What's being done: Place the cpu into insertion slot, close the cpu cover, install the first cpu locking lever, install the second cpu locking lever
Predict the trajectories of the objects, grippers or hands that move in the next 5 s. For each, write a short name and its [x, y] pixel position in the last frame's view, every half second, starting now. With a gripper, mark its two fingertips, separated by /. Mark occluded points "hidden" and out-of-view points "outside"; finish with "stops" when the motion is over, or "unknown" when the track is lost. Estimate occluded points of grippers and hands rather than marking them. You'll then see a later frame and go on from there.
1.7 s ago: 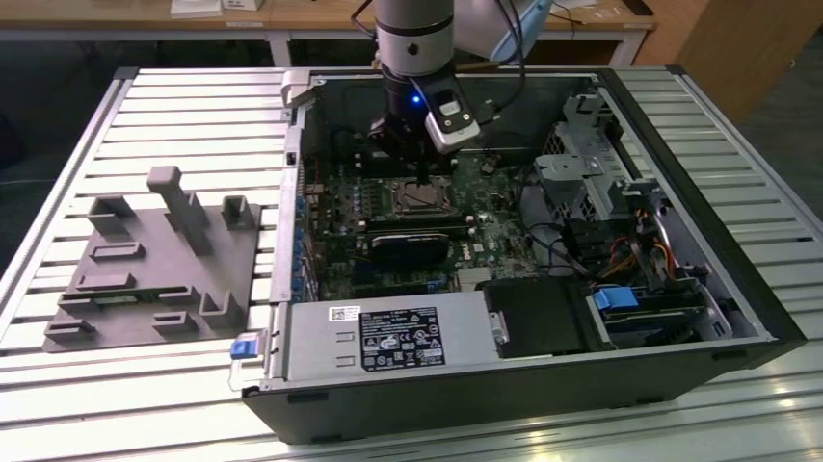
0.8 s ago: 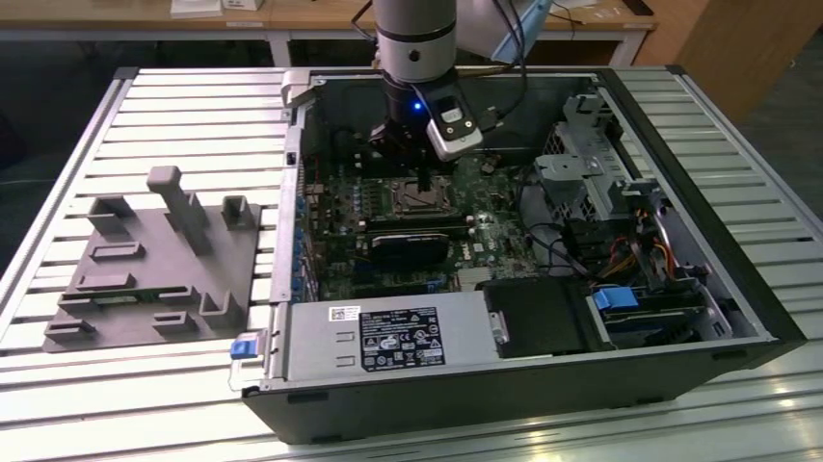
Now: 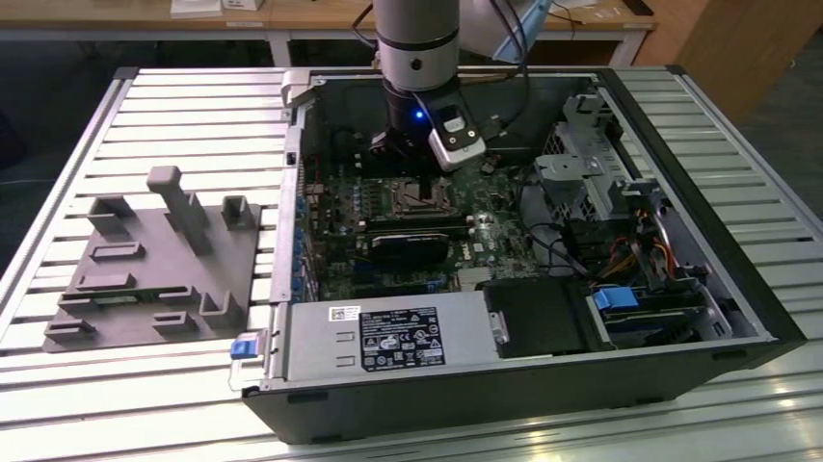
gripper: [428, 194]/[428, 194] [428, 198]/[428, 198] [427, 200]/[427, 200] [417, 202]/[417, 202] [411, 205]/[411, 205] [409, 207]/[408, 207] stops

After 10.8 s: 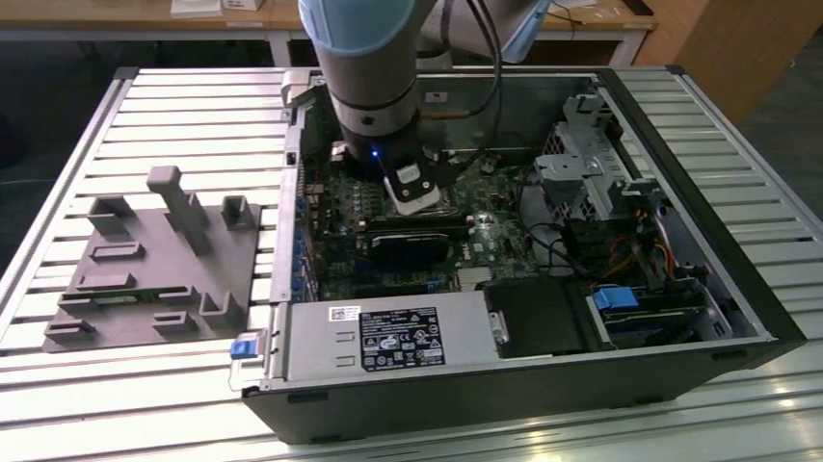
gripper: [393, 190]/[393, 190] [395, 194]/[395, 194] [402, 195]/[402, 195] [412, 196]/[412, 196] [422, 196]/[422, 196] [431, 197]/[431, 197] [434, 199]/[433, 199] [432, 193]/[432, 193] [431, 191]/[431, 191] stops

